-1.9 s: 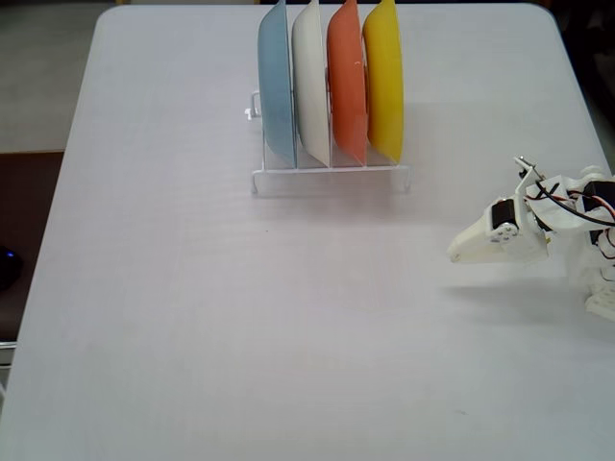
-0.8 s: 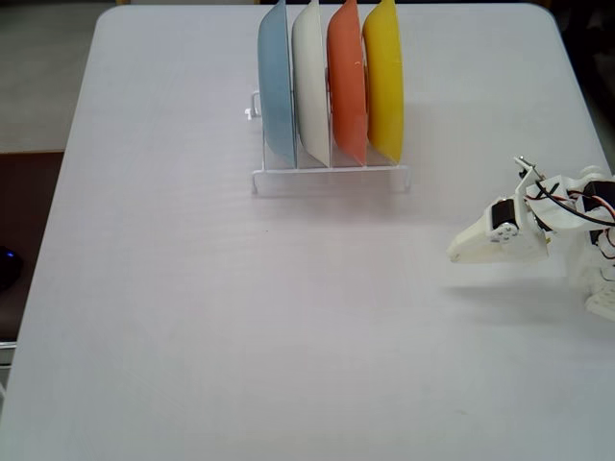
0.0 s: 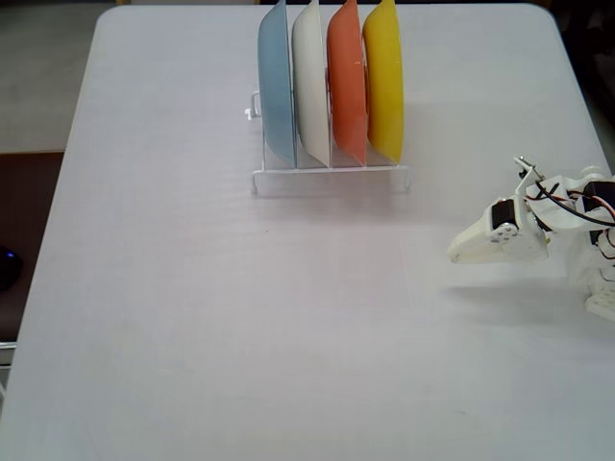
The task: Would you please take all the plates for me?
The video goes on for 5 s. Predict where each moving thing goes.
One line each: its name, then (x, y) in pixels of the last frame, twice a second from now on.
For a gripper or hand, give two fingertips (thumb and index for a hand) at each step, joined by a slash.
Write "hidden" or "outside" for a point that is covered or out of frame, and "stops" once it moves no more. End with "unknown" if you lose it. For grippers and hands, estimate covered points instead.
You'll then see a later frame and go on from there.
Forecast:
yellow plate: (384, 80) (384, 80) (384, 80) (384, 80) (384, 80) (384, 80) (384, 80) (384, 80) (406, 73) (434, 64) (461, 56)
gripper: (447, 248)/(447, 248) (447, 248)/(447, 248) (447, 248)/(447, 248) (444, 245)/(444, 244) (439, 178)/(439, 178) (434, 86)/(434, 86) (425, 52)/(385, 36) (409, 51)/(369, 39) (403, 37)/(401, 36) (432, 3)/(430, 2) outside

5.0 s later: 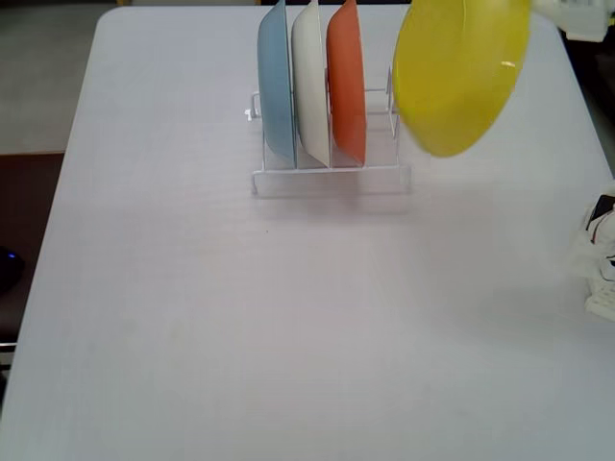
yellow plate: (461, 56) (401, 102) (354, 122) (329, 115) (134, 260) hidden hidden hidden hidden hidden hidden
orange plate: (348, 82) hidden hidden hidden (348, 82) (348, 82) (348, 82) (350, 81) (363, 71) (386, 56) (355, 85)
human hand on the left: outside outside (183, 52)/(235, 58) (198, 59)/(229, 53) (98, 176)/(110, 161) outside outside outside outside outside outside
gripper: outside (455, 27)/(456, 26) (429, 34)/(429, 33) (422, 39)/(423, 39) (392, 52)/(416, 15) (389, 39)/(385, 32) (364, 35)/(342, 17) (352, 48)/(335, 34) (369, 14)/(368, 14) outside outside

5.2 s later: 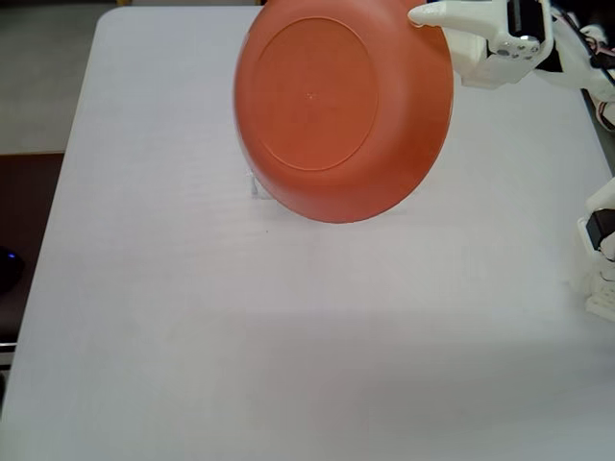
orange plate: (343, 97) (330, 118) (309, 116) (69, 114) (5, 216) hidden hidden hidden hidden hidden hidden
white plate: hidden hidden hidden (311, 83) (311, 83) (311, 83) (313, 83) (325, 82) (348, 63) (356, 93) (331, 114)
human hand on the right: outside (278, 222)/(286, 211) (265, 213)/(261, 204) (53, 110)/(56, 134) outside outside outside outside outside outside outside
gripper: (425, 6)/(426, 5) (406, 34)/(407, 33) (396, 38)/(422, 9) (377, 43)/(375, 33) (359, 58)/(336, 39) (338, 54)/(311, 44) (321, 62)/(303, 56) (327, 42)/(326, 42) outside outside (405, 15)/(406, 14)

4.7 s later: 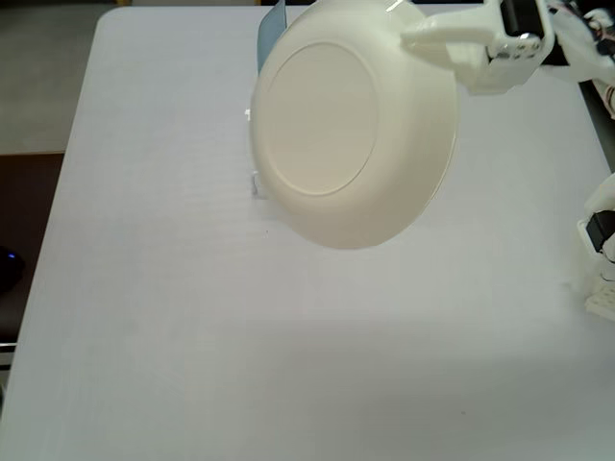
white plate: (354, 121) (317, 109) (279, 97) (264, 93) hidden hidden hidden hidden hidden hidden hidden
gripper: (415, 27)/(415, 26) (390, 3)/(391, 3) (360, 10)/(360, 9) (347, 16)/outside (329, 7)/outside (294, 43)/(293, 43) (283, 48)/(267, 24) (296, 72)/(275, 52) (289, 53)/(272, 33) (281, 44)/(270, 25) (279, 45)/(278, 42)

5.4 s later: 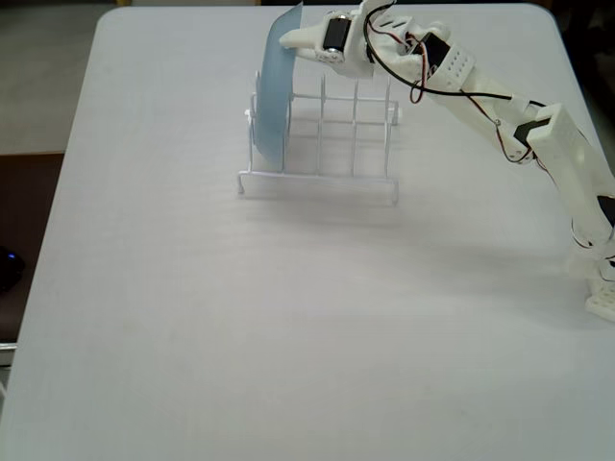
blue plate: (276, 86) (309, 46) (275, 67) (246, 87) (233, 95) (218, 100) hidden hidden hidden hidden hidden
human hand on the left: outside outside outside outside outside outside outside (187, 109)/(227, 75) (273, 79)/(311, 76) outside outside
human hand on the right: outside outside outside (189, 237)/(214, 220) (192, 196)/(199, 181) (184, 200)/(188, 188) outside outside outside outside outside
gripper: (293, 31)/(293, 31) outside (328, 15)/(329, 14) (351, 8)/(352, 7) (340, 26)/(341, 26) (339, 51)/(362, 20) (367, 137)/(366, 102) (422, 185)/(422, 184) (435, 217)/(435, 217) (442, 235)/(442, 235) (445, 242)/(444, 242)

